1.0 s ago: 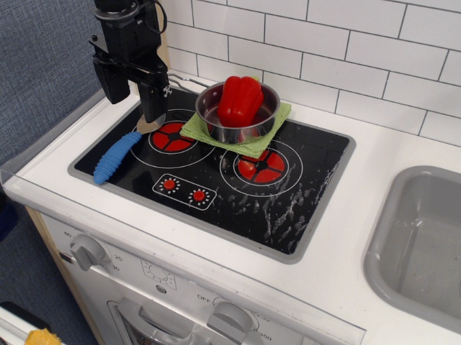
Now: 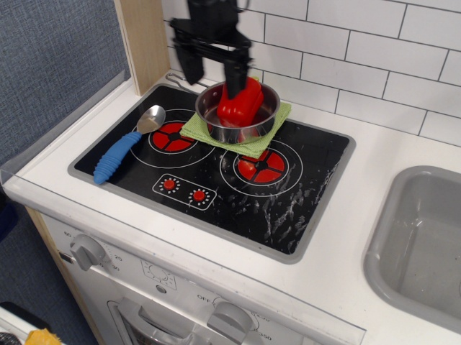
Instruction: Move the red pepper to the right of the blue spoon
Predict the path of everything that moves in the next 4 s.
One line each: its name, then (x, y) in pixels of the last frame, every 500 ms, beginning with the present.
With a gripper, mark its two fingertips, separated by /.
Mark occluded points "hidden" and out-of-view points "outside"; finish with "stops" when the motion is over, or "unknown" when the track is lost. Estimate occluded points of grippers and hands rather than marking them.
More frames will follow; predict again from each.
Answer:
red bell pepper: (241, 103) (237, 97) (230, 87) (188, 78) (136, 142) (144, 167) stops
black robot gripper: (194, 82)/(234, 97) (211, 95)/(249, 108) (206, 98)/(242, 113) (165, 89)/(200, 108) (110, 153)/(143, 172) (115, 178)/(149, 197) (112, 178)/(150, 197) (101, 142)/(139, 165) (99, 135)/(137, 158)

